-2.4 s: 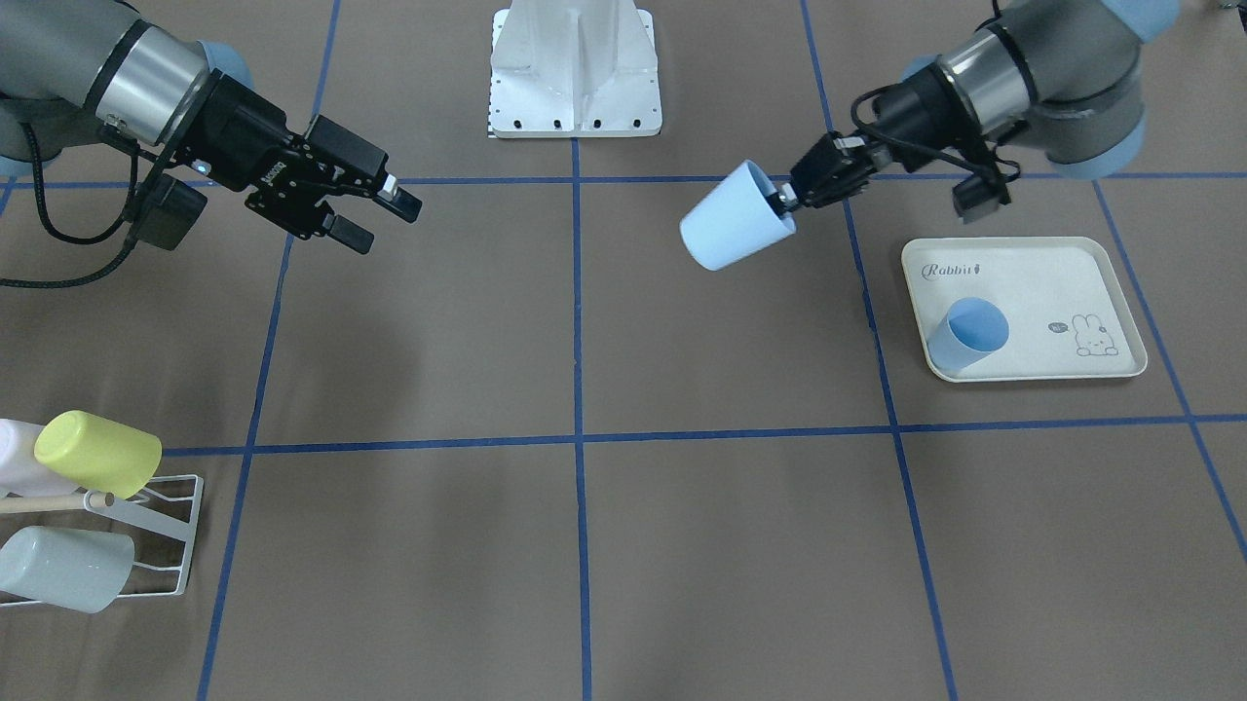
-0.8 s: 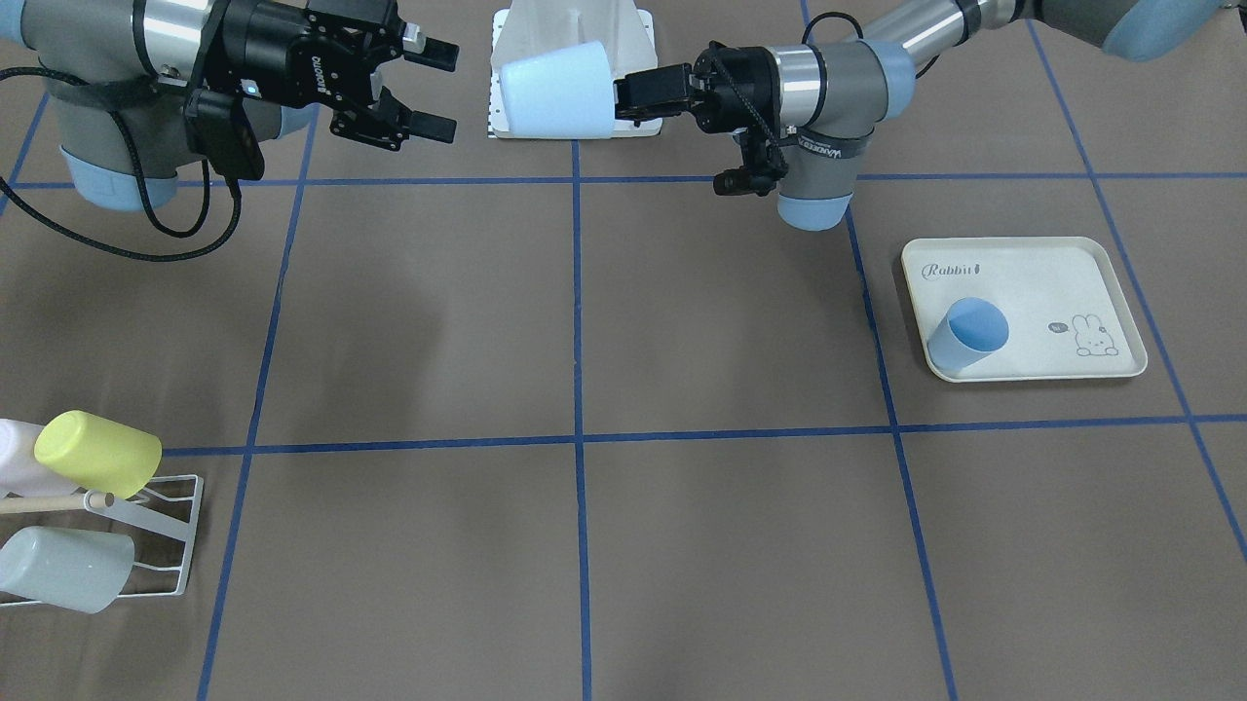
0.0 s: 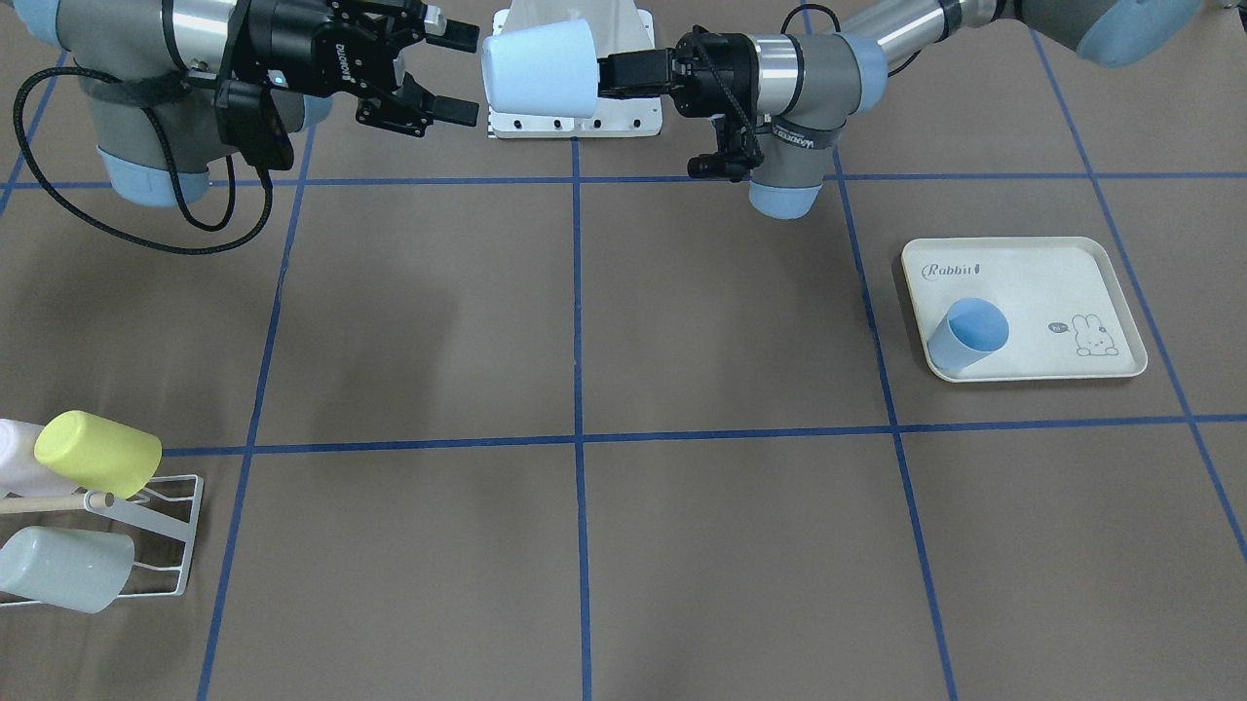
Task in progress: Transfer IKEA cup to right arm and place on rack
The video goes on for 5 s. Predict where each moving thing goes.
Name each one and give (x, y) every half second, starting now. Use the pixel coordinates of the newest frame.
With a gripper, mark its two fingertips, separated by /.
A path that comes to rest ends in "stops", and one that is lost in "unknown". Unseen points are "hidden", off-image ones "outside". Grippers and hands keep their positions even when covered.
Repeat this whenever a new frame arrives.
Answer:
light blue cup: (540, 68) (517, 68) (504, 96) (491, 128) (445, 192) (332, 318) (220, 402) (109, 462) (10, 516) hidden hidden
robot's left gripper: (544, 75)/(545, 74) (528, 75)/(529, 75) (524, 77)/(529, 73) (572, 122)/(597, 107) (700, 242)/(713, 225) (830, 347)/(815, 333) (952, 398)/(912, 388) (1033, 392)/(970, 390) (1077, 349)/(1010, 355) stops
robot's right gripper: (484, 42)/(484, 112) (494, 40)/(492, 109) (503, 49)/(501, 101) (496, 56)/(495, 110) (458, 171)/(442, 222) (354, 304)/(316, 341) (210, 395)/(149, 420) (69, 455)/outside outside outside outside

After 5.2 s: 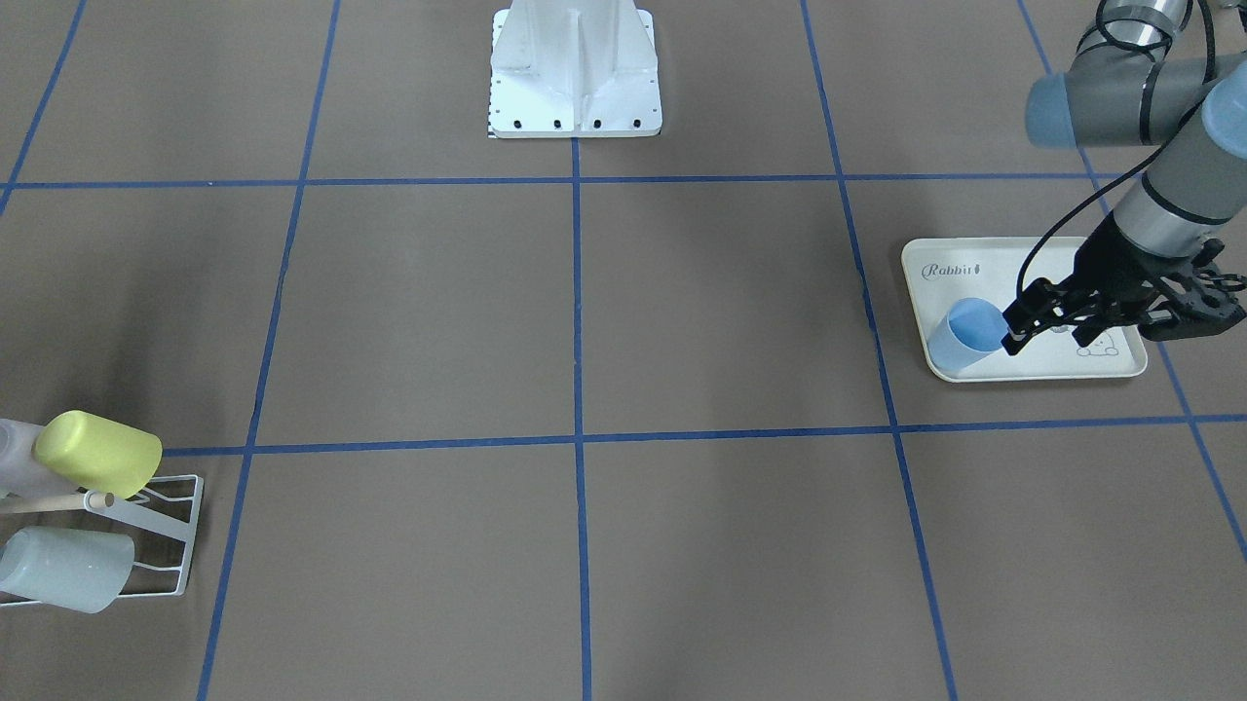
light blue cup: (966, 335) (966, 335) (966, 335) (966, 334) (965, 332) (965, 329) (949, 308) (918, 282) (844, 247) (769, 212) (699, 177)
robot's left gripper: (1075, 342)/(1009, 349) (1075, 341)/(1010, 348) (1079, 329)/(1017, 339) (1061, 320)/(999, 330) (1028, 318)/(976, 326) (990, 321)/(987, 322) (990, 287)/(989, 287) (940, 284)/(939, 284) (848, 253)/(847, 253) (770, 210)/(770, 209) (702, 181)/(703, 180)
robot's right gripper: outside outside outside outside outside outside outside (36, 496)/outside (222, 383)/(141, 390) (411, 250)/(340, 266) (470, 195)/(425, 233)

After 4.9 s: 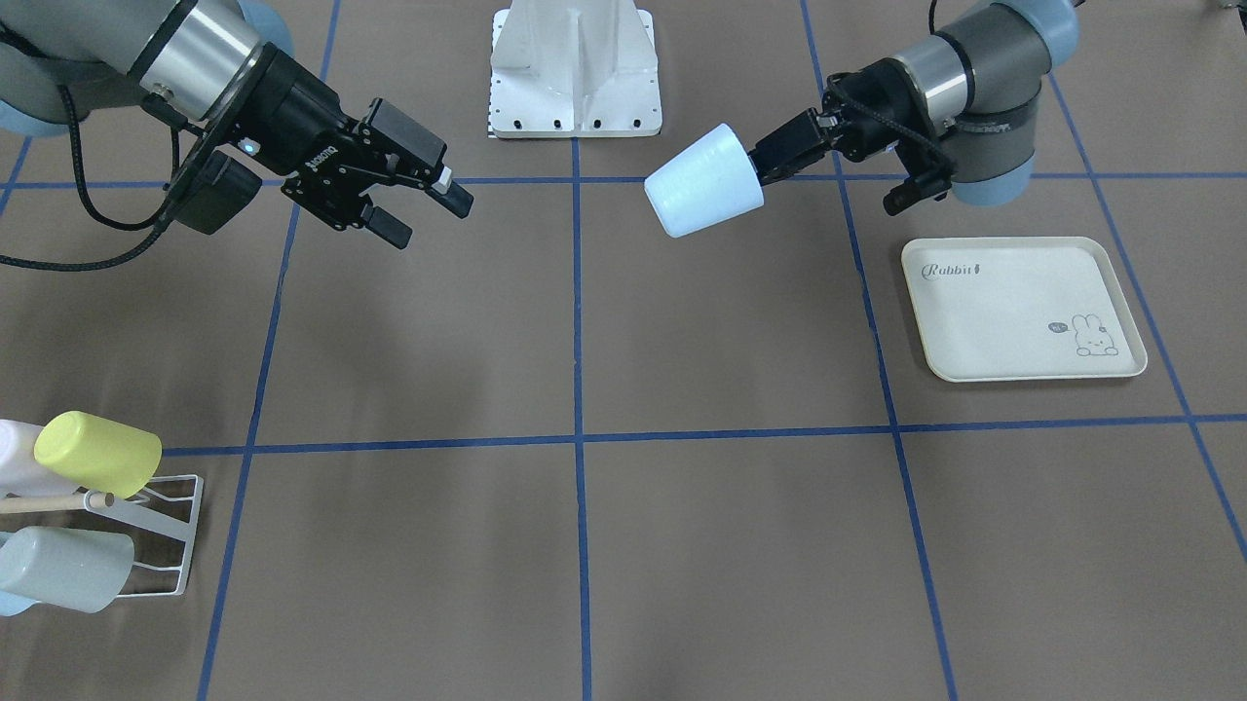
light blue cup: (703, 181) (671, 147) (639, 112) (614, 87) (598, 72) (584, 60) (581, 58) (581, 53) (582, 49) (517, 101) (395, 203)
robot's left gripper: (704, 183)/(705, 183) (684, 161)/(685, 160) (636, 124)/(637, 123) (614, 94)/(615, 93) (598, 76)/(599, 75) (587, 68)/(587, 68) (584, 69)/(585, 68) (581, 68)/(583, 67) (589, 82)/(611, 65) (638, 124)/(667, 101) (696, 191)/(725, 162)
robot's right gripper: (469, 201)/(421, 236) (479, 138)/(451, 191) (521, 78)/(506, 141) (539, 49)/(528, 115) (548, 39)/(537, 105) (553, 35)/(542, 101) (559, 31)/(548, 96) (566, 44)/(557, 92) (566, 41)/(558, 89) (549, 34)/(543, 85) (445, 147)/(442, 194)

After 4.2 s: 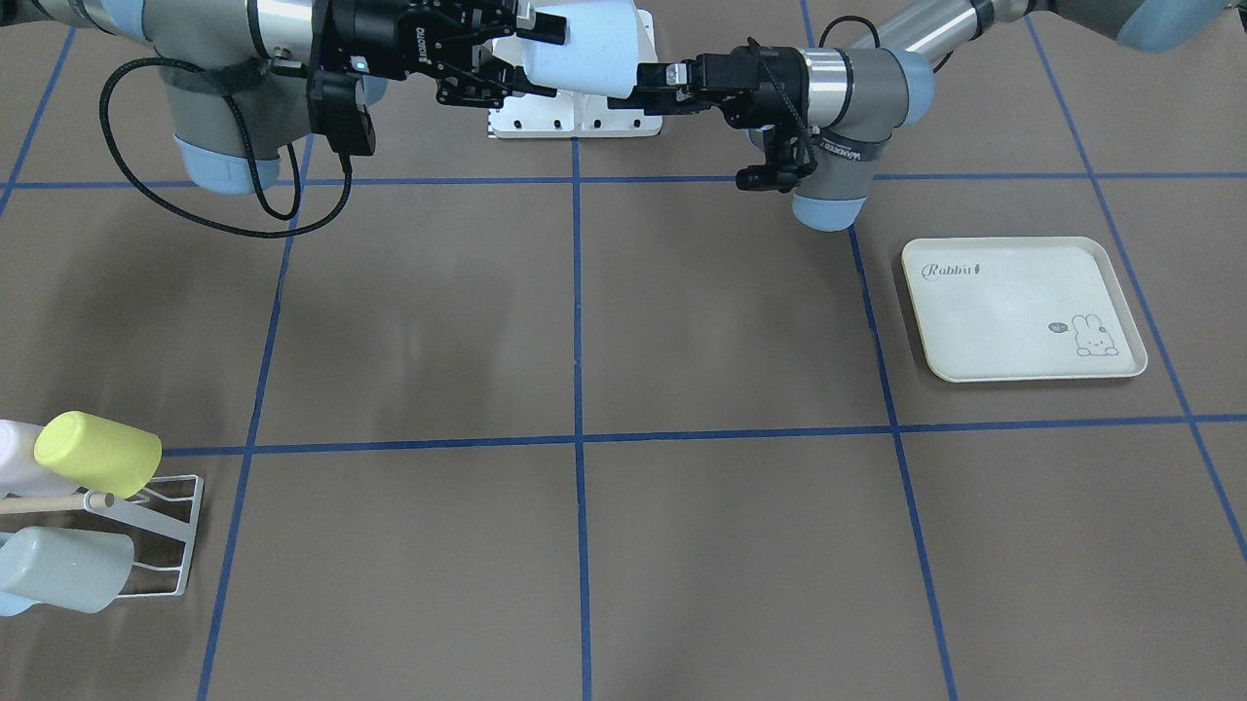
light blue cup: (583, 47) (460, 149) (338, 251) (238, 335) hidden hidden hidden hidden hidden hidden hidden
robot's left gripper: (607, 97)/(636, 76) (668, 148)/(701, 123) (715, 241)/(731, 210) (829, 347)/(811, 324) (989, 423)/(941, 405) (1120, 464)/(1044, 456) (1146, 443)/(1063, 443) (1138, 414)/(1057, 417) (1137, 404)/(1056, 407) (1135, 403)/(1053, 406) (1127, 403)/(1046, 406)
robot's right gripper: (564, 36)/(556, 85) (511, 69)/(508, 119) (370, 215)/(365, 258) (186, 331)/(168, 366) (17, 449)/outside outside outside outside outside outside outside

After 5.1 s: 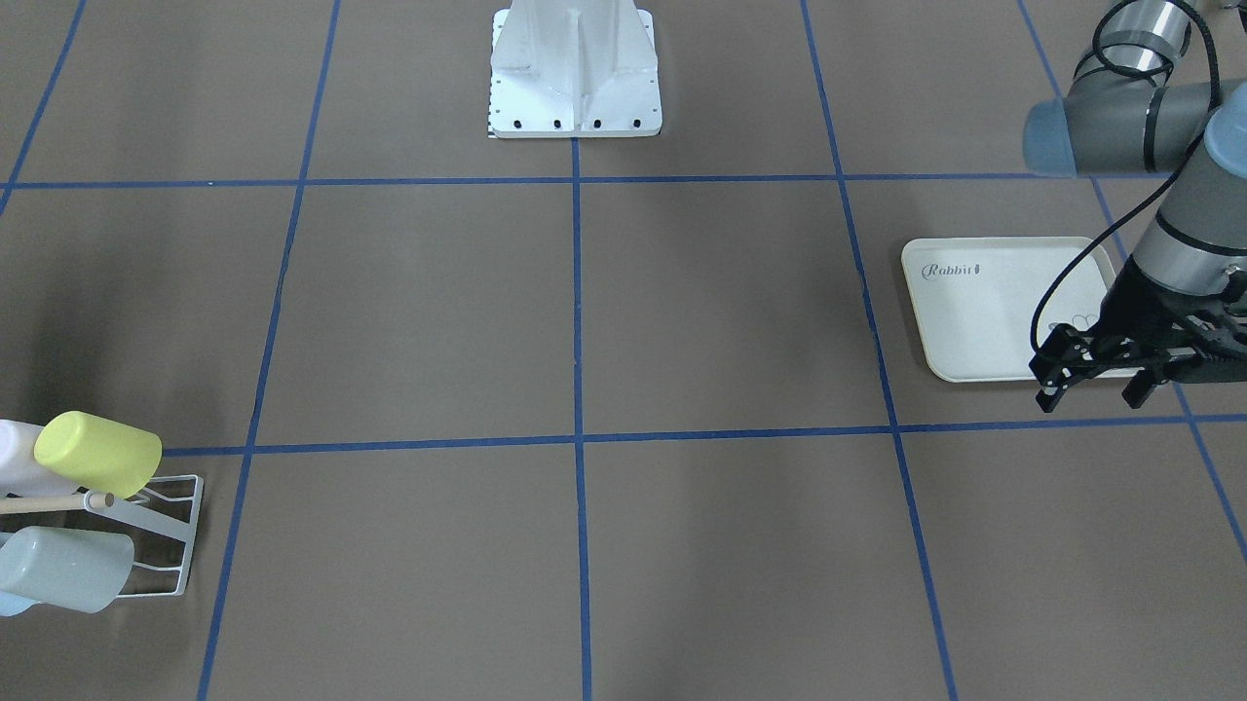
robot's left gripper: (1127, 403)/(1046, 406) (1126, 404)/(1045, 406) (1126, 403)/(1045, 406) (1120, 396)/(1040, 396) (1191, 374)/(1102, 368) outside/(1226, 325) outside outside outside outside outside

